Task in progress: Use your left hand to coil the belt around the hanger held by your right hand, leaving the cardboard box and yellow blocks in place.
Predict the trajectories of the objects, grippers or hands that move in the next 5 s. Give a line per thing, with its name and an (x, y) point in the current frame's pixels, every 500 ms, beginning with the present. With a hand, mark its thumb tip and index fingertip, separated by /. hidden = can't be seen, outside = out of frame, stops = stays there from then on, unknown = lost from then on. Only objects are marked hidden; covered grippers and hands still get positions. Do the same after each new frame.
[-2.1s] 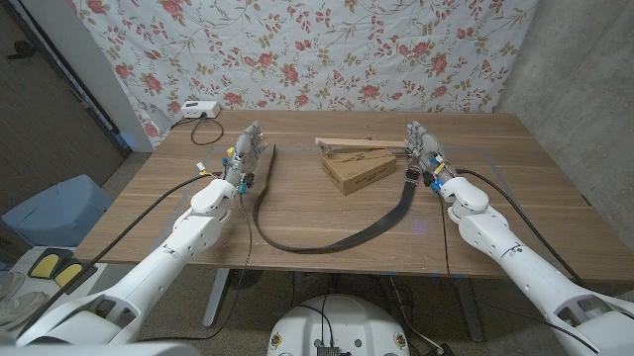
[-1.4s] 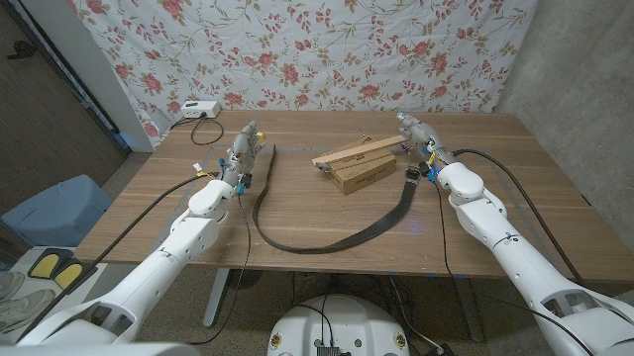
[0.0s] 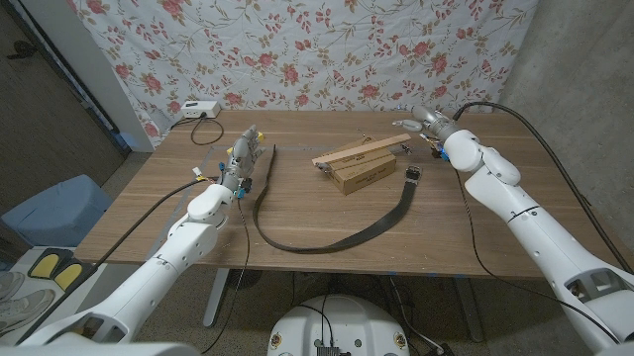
wooden clip hanger: (363, 152) (363, 152) (363, 152) (362, 151) (361, 150) (360, 149) (360, 149) (360, 149) (361, 147) (361, 142) (361, 137)
left robot hand: (265, 149)/(256, 126) (265, 149)/(257, 125) (268, 148)/(260, 124) (272, 147)/(264, 124) (273, 148)/(265, 124) (273, 149)/(265, 125) (274, 148)/(266, 125) (275, 148)/(268, 125) (276, 146)/(267, 124) (275, 142)/(263, 124) (273, 138)/(258, 124)
right robot hand: (393, 124)/(409, 110) (392, 129)/(398, 110) (397, 135)/(395, 117) (401, 143)/(398, 125) (398, 148)/(393, 130) (394, 152)/(388, 136) (393, 153)/(390, 139) (393, 154)/(393, 138) (392, 152)/(395, 136) (391, 148)/(397, 132) (391, 143)/(398, 128)

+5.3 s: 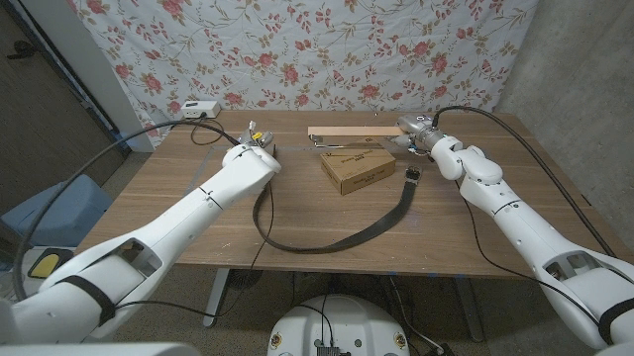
wooden clip hanger: (361, 133) (361, 131) (363, 130) (369, 128) (373, 127) (375, 125) (376, 123) (375, 118) (375, 115) (373, 114) (368, 114)
black leather belt: (330, 218) (330, 218) (330, 218) (330, 218) (330, 218) (330, 218) (331, 218) (334, 215) (340, 200) (344, 184) (346, 171)
left robot hand: (272, 135)/(255, 124) (271, 140)/(256, 132) (273, 146)/(258, 141) (278, 155)/(263, 152) (280, 159)/(266, 157) (280, 160)/(266, 159) (282, 158)/(269, 159) (286, 154)/(277, 151) (316, 134)/(307, 128) (333, 115)/(323, 109) (342, 96)/(331, 90)
right robot hand: (390, 140)/(399, 126) (390, 138)/(399, 123) (392, 137)/(401, 123) (397, 137)/(406, 123) (400, 137)/(409, 122) (402, 135)/(411, 121) (403, 134)/(412, 120) (402, 130)/(413, 117) (403, 129)/(414, 116) (401, 129)/(412, 116) (397, 128)/(408, 115)

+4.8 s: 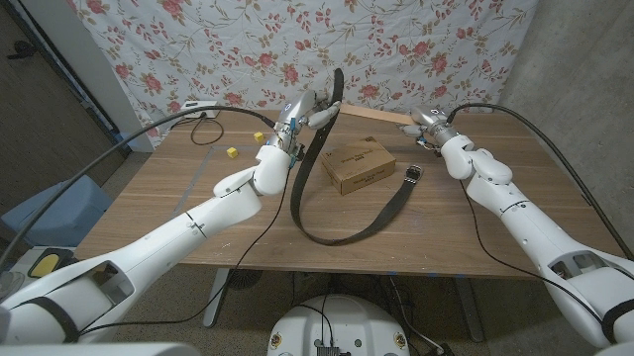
wooden clip hanger: (371, 114) (364, 115) (357, 118) (351, 122) (349, 121) (354, 109) (363, 89) (375, 65) (391, 51) (396, 48) (399, 48)
black leather belt: (346, 176) (347, 164) (348, 153) (348, 146) (352, 139) (357, 132) (364, 124) (369, 115) (377, 111) (382, 109) (387, 109)
left robot hand: (340, 104)/(329, 99) (345, 84)/(334, 78) (348, 65)/(339, 57) (350, 48)/(340, 39) (345, 32)/(335, 24) (330, 21)/(323, 13) (318, 32)/(311, 23) (312, 58)/(306, 48) (314, 86)/(309, 76) (323, 113)/(320, 102) (333, 135)/(331, 123)
right robot hand: (399, 129)/(410, 116) (393, 128)/(404, 114) (388, 128)/(398, 115) (385, 131)/(393, 117) (385, 132)/(392, 117) (387, 128)/(397, 113) (391, 121)/(403, 106) (397, 109)/(411, 94) (408, 96)/(423, 83) (415, 92)/(431, 79) (421, 90)/(436, 77)

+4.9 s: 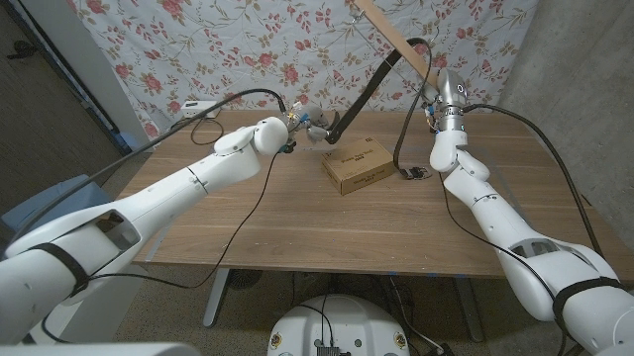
wooden clip hanger: (400, 45) (396, 58) (391, 70) (385, 85) (377, 99) (368, 109) (363, 104) (363, 96) (362, 93) (367, 84) (389, 50)
black leather belt: (386, 108) (388, 113) (389, 118) (385, 124) (380, 127) (374, 113) (372, 95) (366, 88) (359, 89) (356, 84) (372, 55)
left robot hand: (331, 134)/(328, 123) (343, 135)/(341, 124) (355, 136)/(355, 124) (359, 116)/(359, 105) (361, 89)/(361, 79) (365, 58)/(365, 47) (366, 27)/(366, 15) (353, 5)/(354, 2) (334, 0)/(334, 0) (316, 2)/(314, 0) (310, 16)/(306, 7)
right robot hand: (421, 89)/(437, 76) (420, 95)/(435, 82) (419, 101)/(432, 87) (416, 107)/(428, 94) (410, 114)/(422, 102) (401, 122)/(411, 109) (397, 127)/(408, 113) (399, 122)/(411, 107) (399, 119)/(412, 105) (401, 115)/(417, 101) (413, 99)/(431, 83)

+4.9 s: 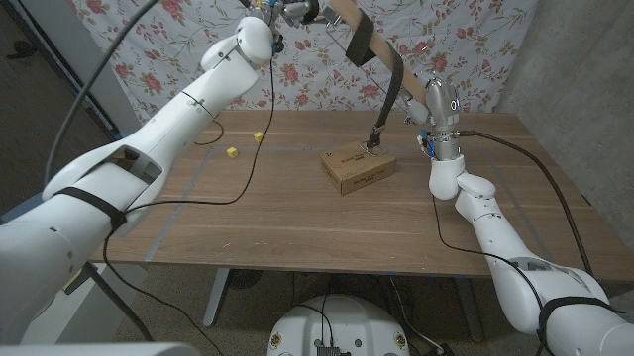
wooden clip hanger: (381, 54) (418, 33) (417, 34) (403, 46) (395, 53) (385, 69) (375, 83) (369, 80) (358, 81) (348, 85) (341, 86)
black leather belt: (369, 59) (383, 37) (385, 50) (381, 67) (378, 74) (376, 86) (378, 93) (371, 80) (360, 76) (350, 77) (339, 76)
left robot hand: (310, 9)/(306, 0) (312, 44)/(307, 34) (325, 82)/(323, 72) (342, 102)/(343, 93) (358, 109)/(356, 99) (369, 104)/(367, 93) (373, 88)/(372, 75) (371, 61)/(369, 50) (368, 44)/(365, 35) (365, 35)/(361, 25) (354, 28)/(349, 19)
right robot hand: (408, 101)/(427, 87) (431, 90)/(446, 69) (430, 78)/(448, 61) (428, 75)/(446, 61) (424, 78)/(441, 63) (415, 88)/(429, 72) (406, 96)/(418, 82) (398, 105)/(409, 90) (381, 113)/(392, 95) (372, 113)/(382, 93) (363, 106)/(380, 89)

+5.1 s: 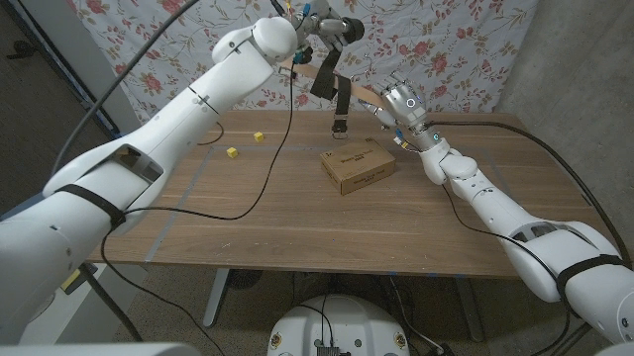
wooden clip hanger: (341, 85) (352, 77) (353, 68) (359, 56) (364, 46) (364, 51) (365, 56) (365, 70) (363, 85) (360, 101) (359, 110)
black leather belt: (336, 76) (333, 99) (343, 92) (353, 78) (360, 68) (358, 72) (356, 76) (354, 87) (351, 100) (346, 115) (345, 124)
left robot hand: (350, 28)/(344, 19) (334, 54)/(336, 34) (324, 79)/(334, 42) (316, 55)/(316, 26) (304, 36)/(295, 12) (277, 36)/(267, 8) (250, 37)/(238, 4) (250, 40)/(240, 5) (252, 43)/(242, 7) (257, 44)/(247, 8) (260, 44)/(252, 8)
right robot hand: (362, 103)/(381, 88) (378, 87)/(396, 68) (386, 75)/(407, 55) (389, 71)/(410, 55) (390, 69)/(413, 56) (391, 73)/(413, 61) (391, 76)/(412, 66) (391, 88)/(410, 77) (389, 101)/(407, 89) (385, 116)/(402, 102) (383, 124)/(399, 109)

